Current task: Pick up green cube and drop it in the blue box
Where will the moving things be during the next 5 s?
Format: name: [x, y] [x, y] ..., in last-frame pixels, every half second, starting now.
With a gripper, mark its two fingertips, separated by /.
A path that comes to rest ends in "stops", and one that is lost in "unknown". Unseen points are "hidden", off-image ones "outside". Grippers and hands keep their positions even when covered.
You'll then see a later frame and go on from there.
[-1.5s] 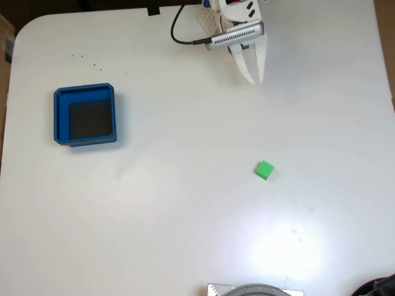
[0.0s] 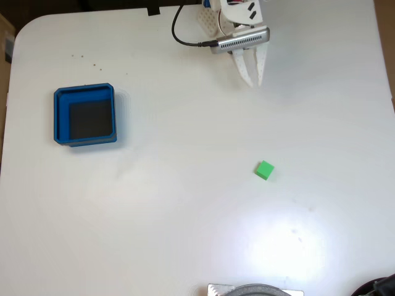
white robot gripper: [252, 86]/[259, 86] [256, 97]/[263, 96] [259, 107]/[266, 107] [263, 116]/[271, 115] [264, 126]/[272, 125] [265, 145]/[273, 143] [267, 156]/[273, 152] [266, 161]/[274, 155] [259, 167]/[274, 155] [254, 171]/[274, 157] [254, 173]/[274, 159]

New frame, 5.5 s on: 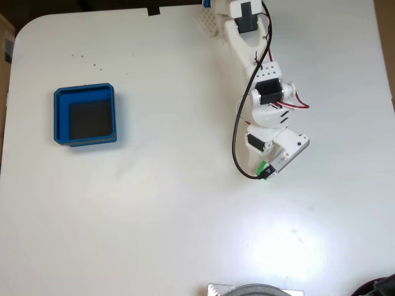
green cube: [265, 170] [265, 170] [265, 170] [269, 172] [270, 173] [270, 173] [272, 171] [273, 170] [273, 170] [260, 165] [247, 161]
white robot gripper: [251, 174]/[273, 159] [251, 171]/[272, 158] [252, 175]/[272, 162] [256, 178]/[277, 165] [258, 179]/[279, 166] [259, 179]/[279, 166] [262, 177]/[279, 166] [264, 175]/[280, 166] [264, 175]/[280, 166] [251, 170]/[267, 164] [238, 165]/[255, 162]

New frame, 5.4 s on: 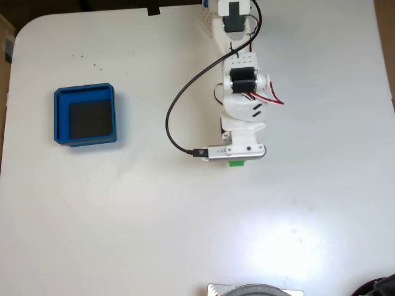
green cube: [236, 158] [191, 155] [138, 129] [98, 106] [84, 97] [81, 104] [79, 107] [87, 120] [90, 124] stops
white robot gripper: [228, 160]/[245, 160] [183, 156]/[200, 159] [131, 128]/[147, 136] [91, 104]/[106, 115] [78, 95]/[90, 107] [75, 103]/[86, 114] [73, 105]/[84, 117] [70, 101]/[82, 116] [68, 100]/[82, 116] [68, 100]/[82, 116] [67, 95]/[79, 110]

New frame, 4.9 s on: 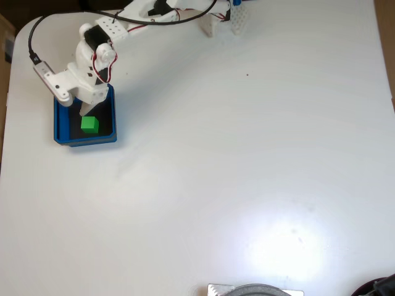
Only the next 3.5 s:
white robot gripper: [68, 99]/[81, 115] [64, 76]/[73, 88] [93, 54]/[99, 61] [118, 46]/[123, 51] [139, 50]/[144, 54] [148, 59]/[153, 63] [193, 85]/[202, 86] [236, 88]/[245, 87]

